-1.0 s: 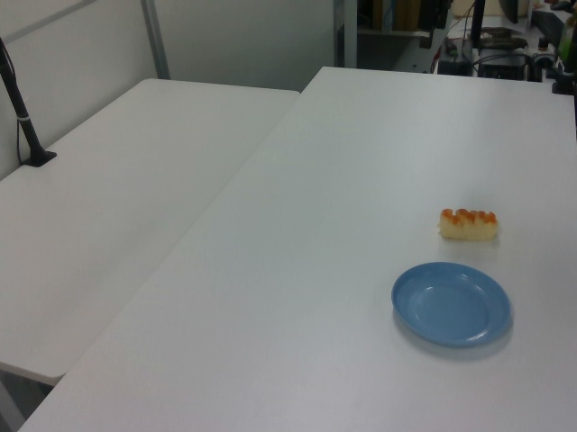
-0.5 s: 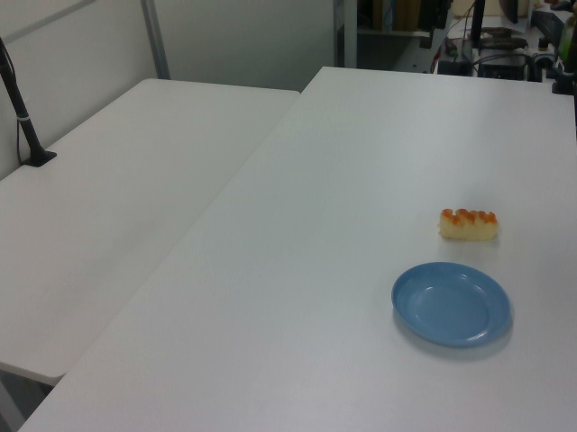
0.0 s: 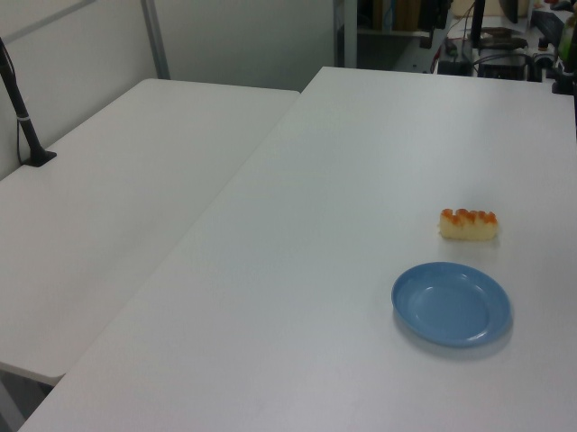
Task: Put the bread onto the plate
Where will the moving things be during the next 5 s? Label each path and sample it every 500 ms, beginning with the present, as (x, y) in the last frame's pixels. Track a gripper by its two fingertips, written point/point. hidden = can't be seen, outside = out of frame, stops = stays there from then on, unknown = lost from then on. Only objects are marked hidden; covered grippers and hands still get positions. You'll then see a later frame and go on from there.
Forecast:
gripper: (440, 30)/(426, 48) (440, 30)/(426, 49) (440, 30)/(426, 49) (439, 30)/(426, 49) (442, 31)/(430, 51) (457, 49)/(459, 68) (474, 114)/(483, 132) (464, 177)/(474, 198) (457, 207)/(465, 230) (459, 223)/(463, 236) (460, 217)/(461, 222)

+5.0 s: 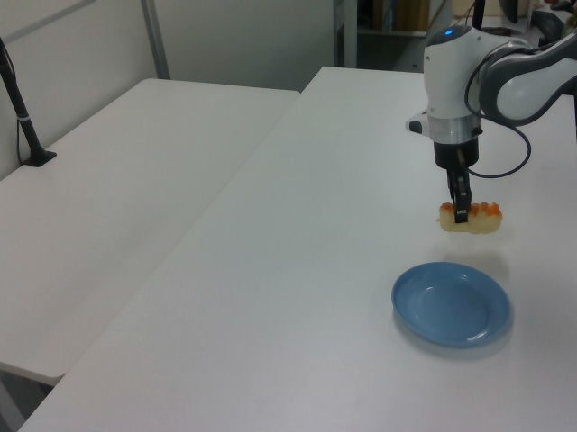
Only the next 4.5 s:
bread with orange top: (471, 218) (463, 248) (445, 282) (445, 290) stops
gripper: (460, 217)/(461, 222) (453, 244)/(454, 250) (434, 277)/(432, 283) (438, 281)/(434, 296) (437, 266)/(430, 297) (429, 177)/(414, 204) (433, 64)/(409, 80) (439, 35)/(426, 52) (443, 25)/(428, 38) (442, 20)/(426, 32)

